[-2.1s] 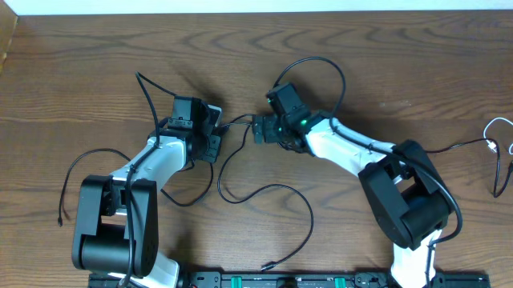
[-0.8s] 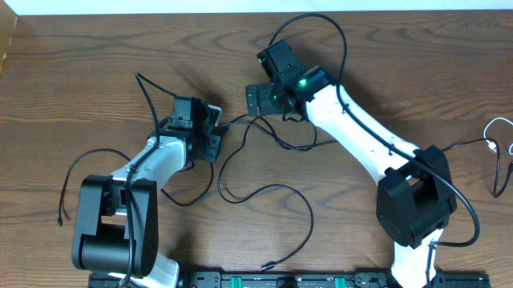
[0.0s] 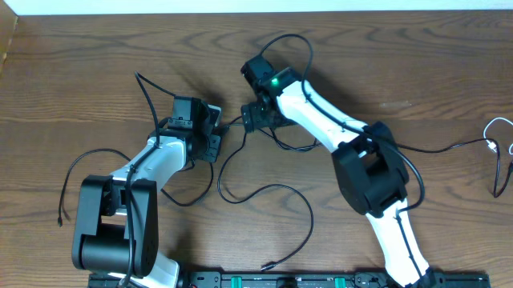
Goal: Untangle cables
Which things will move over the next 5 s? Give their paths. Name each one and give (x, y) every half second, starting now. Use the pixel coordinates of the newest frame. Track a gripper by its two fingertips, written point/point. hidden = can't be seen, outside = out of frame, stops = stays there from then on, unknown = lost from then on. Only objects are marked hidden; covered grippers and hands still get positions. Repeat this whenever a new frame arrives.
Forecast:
long black cable: (220, 174) (220, 174) (221, 174) (222, 174) (227, 168) (228, 163) (228, 162) (228, 164) (227, 170) stops
shorter black cable: (383, 145) (383, 145) (385, 150) (387, 157) (389, 142) (393, 129) (403, 123) (401, 130) (388, 152) stops
robot's right gripper: (251, 126)/(283, 121) (256, 130)/(281, 125) (267, 128)/(269, 128) (281, 134)/(281, 134) (287, 116)/(287, 116) (293, 93)/(293, 93) (337, 68)/(337, 68) (339, 61)/(359, 62) (326, 86)/(361, 87) (302, 127)/(339, 122) (283, 130)/(311, 131)

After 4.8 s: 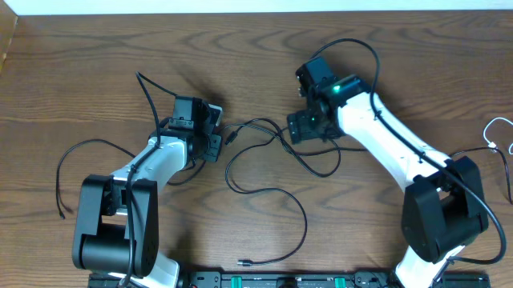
shorter black cable: (388, 152) (388, 152) (386, 156) (384, 160) (384, 165) (386, 169) (388, 174) (386, 155) (398, 150) (391, 150) (393, 158)
robot's right gripper: (292, 134)/(326, 130) (274, 116)/(299, 123) (266, 132)/(290, 137) (267, 139)/(287, 142) (268, 142)/(279, 142) (275, 146)/(275, 146) (284, 137)/(284, 137) (316, 92)/(316, 92) (355, 84)/(355, 84) (333, 90)/(333, 90) (311, 130)/(311, 130)

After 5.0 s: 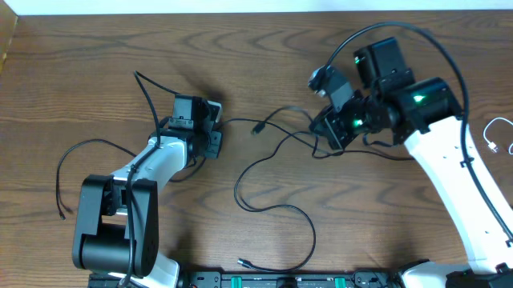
long black cable: (233, 170) (239, 161) (240, 154) (234, 153) (219, 154) (185, 159) (178, 163) stops
shorter black cable: (393, 158) (391, 157) (389, 152) (386, 142) (383, 136) (383, 136) (383, 136) (383, 136) (383, 136) (383, 136) (392, 137)
robot's left gripper: (212, 139)/(213, 140) (221, 99)/(222, 99) (236, 77)/(237, 77) (229, 90)/(230, 90) (195, 91)/(196, 91) (137, 100)/(139, 99) (120, 114)/(133, 109) (128, 122)/(150, 112) (125, 124)/(156, 111) stops
robot's right gripper: (311, 130)/(311, 130) (307, 135)/(307, 135) (289, 116)/(289, 116) (283, 102)/(296, 100) (274, 126)/(288, 121) (273, 115)/(296, 110) (291, 99)/(321, 95) (289, 87)/(317, 84) (297, 87)/(322, 85) (297, 92)/(312, 91) (310, 92)/(310, 92)

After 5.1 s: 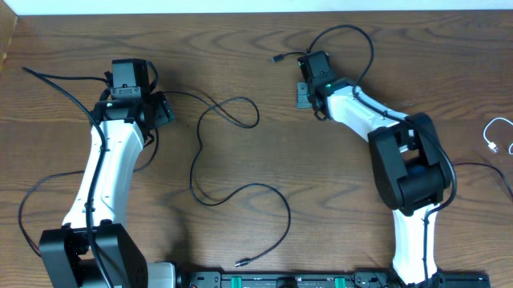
shorter black cable: (394, 138) (442, 132) (478, 141) (511, 182) hidden hidden (490, 126) stops
robot's right gripper: (316, 92)/(316, 92) (393, 59)/(393, 59) (499, 67)/(499, 67) outside outside outside (457, 48)/(500, 60) (335, 87)/(371, 78) (269, 142)/(295, 118) (231, 182)/(249, 150) (207, 202)/(223, 169)

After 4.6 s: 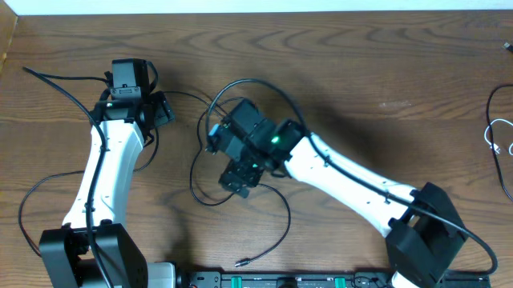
long black cable: (178, 163) (178, 163) (178, 163) (179, 162) (181, 158) (197, 132) (263, 116) (361, 100) (388, 109) (421, 123) (435, 132)
robot's right gripper: (225, 186)/(243, 152) (205, 206)/(221, 174) (202, 206)/(220, 176) (206, 200)/(209, 195) (219, 191)/(219, 191) (282, 133)/(282, 133) (391, 70)/(391, 70) (498, 57)/(498, 57) outside outside outside

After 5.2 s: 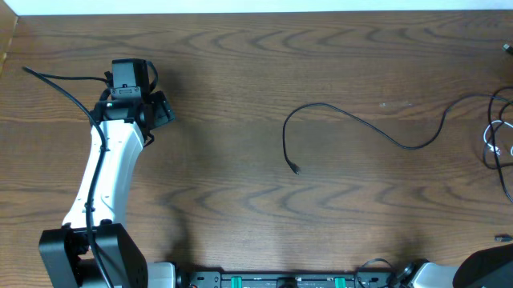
long black cable: (439, 134) (439, 134) (439, 134) (439, 134) (440, 134) (443, 131) (449, 129) (477, 122) (490, 120) (491, 125) (491, 126)
robot's right gripper: outside (402, 69)/(444, 71) (297, 116)/(331, 110) (260, 151)/(293, 143) (268, 151)/(290, 147) (280, 149)/(280, 149) (313, 130)/(313, 130) (456, 58)/(456, 58) outside outside outside

